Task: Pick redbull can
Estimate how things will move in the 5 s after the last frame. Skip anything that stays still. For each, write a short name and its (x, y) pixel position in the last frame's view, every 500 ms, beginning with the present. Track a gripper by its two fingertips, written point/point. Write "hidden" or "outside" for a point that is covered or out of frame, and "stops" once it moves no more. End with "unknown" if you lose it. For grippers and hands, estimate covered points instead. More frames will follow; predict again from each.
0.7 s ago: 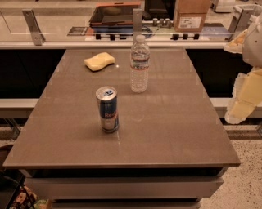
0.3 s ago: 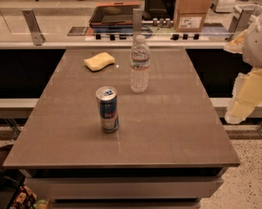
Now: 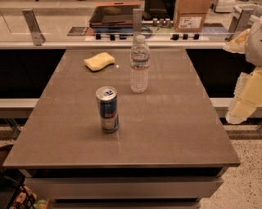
robot gripper: (232, 119)/(225, 48) (236, 128)/(220, 56) (218, 133)/(204, 58) (189, 138)/(182, 58) (160, 142)/(160, 57) (139, 133)/(153, 59) (117, 123)/(146, 61) (101, 117)/(141, 62) (96, 117)/(138, 63) (91, 118)/(134, 65) (83, 120)/(125, 70)

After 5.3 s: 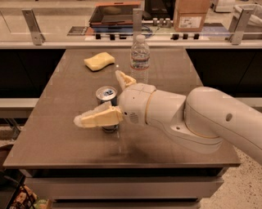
Red Bull can: (108, 109) (108, 110) (106, 111) (101, 114) (100, 113) (101, 111) (103, 109) (110, 95) (116, 80) (116, 68) (113, 55)
robot gripper: (77, 121)/(117, 73) (75, 131)/(115, 87) (76, 126)/(110, 90) (79, 116)/(101, 95) (82, 111)/(99, 95) (84, 109)/(101, 93) (87, 107)/(102, 91) (93, 94)/(109, 76) (98, 81)/(115, 61) (96, 70)/(115, 47) (92, 59)/(112, 33)

